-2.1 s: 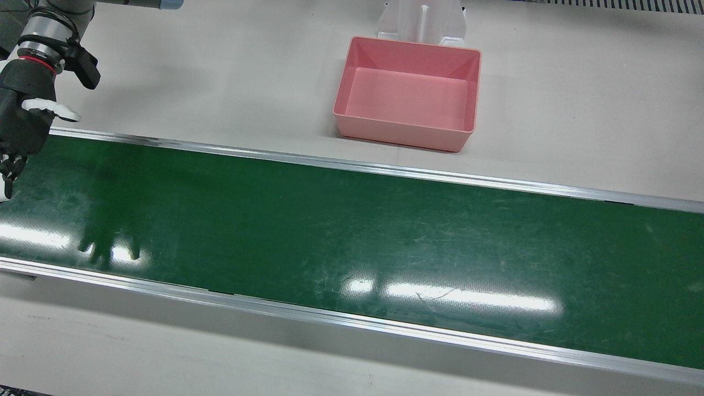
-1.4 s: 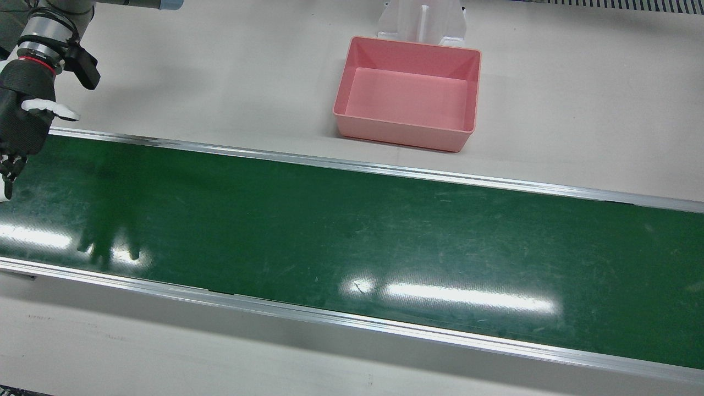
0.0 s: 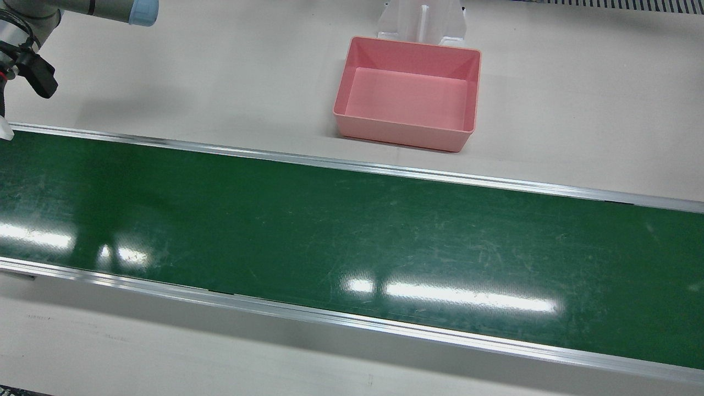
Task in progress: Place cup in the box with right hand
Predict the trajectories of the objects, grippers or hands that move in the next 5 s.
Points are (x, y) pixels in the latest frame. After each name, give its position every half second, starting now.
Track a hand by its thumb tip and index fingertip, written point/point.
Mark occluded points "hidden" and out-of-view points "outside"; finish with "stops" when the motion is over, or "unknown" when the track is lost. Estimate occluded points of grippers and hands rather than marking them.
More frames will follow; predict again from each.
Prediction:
light blue plastic cup: hidden hidden hidden (672, 265) (625, 258) (578, 251) (531, 244) (483, 237) (435, 231) (388, 225) (342, 219)
five-fingered robot hand: (12, 137)/(0, 220) (34, 135)/(0, 223) (56, 132)/(0, 225) (78, 130)/(1, 228) (87, 135)/(18, 231) (97, 140)/(35, 234) (107, 145)/(50, 237) (116, 151)/(61, 241) (126, 154)/(73, 244) (139, 154)/(90, 245) (152, 154)/(106, 245)

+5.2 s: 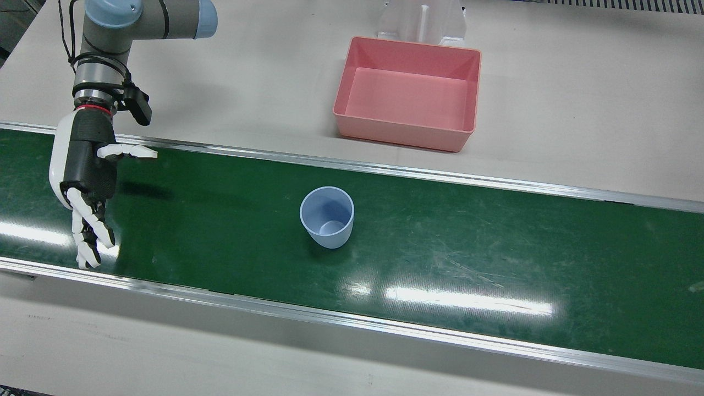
light blue plastic cup: (327, 217) (284, 211) (242, 205) (201, 200) (181, 189) (205, 164) (229, 140) (286, 102) (364, 68) (385, 78) (407, 88)
five-fingered robot hand: (156, 154)/(111, 245) (163, 153)/(118, 245) (170, 153)/(127, 245) (180, 155)/(140, 246) (197, 152)/(163, 236) (229, 140)/(207, 205) (260, 128)/(251, 174) (309, 87)/(321, 129) (365, 28)/(397, 88) (384, 15)/(413, 90) (403, 2)/(430, 92)

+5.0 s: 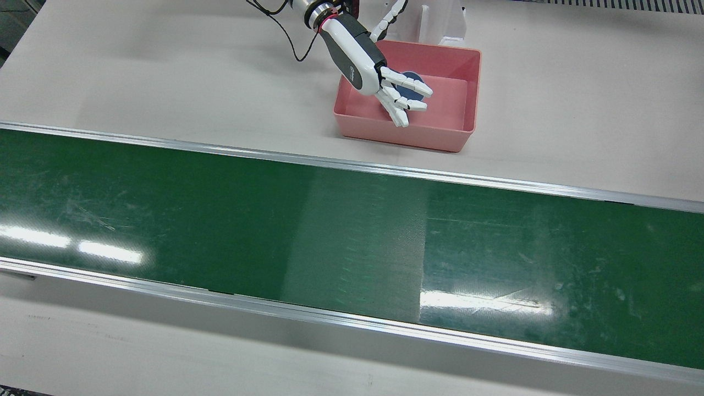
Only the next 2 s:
light blue plastic cup: (408, 89) (433, 107) (444, 118) (443, 123) (443, 124)
five-fingered robot hand: (405, 1)/(431, 92) (392, 0)/(418, 98) (329, 24)/(336, 125) (220, 70)/(192, 172) (114, 101)/(72, 192)

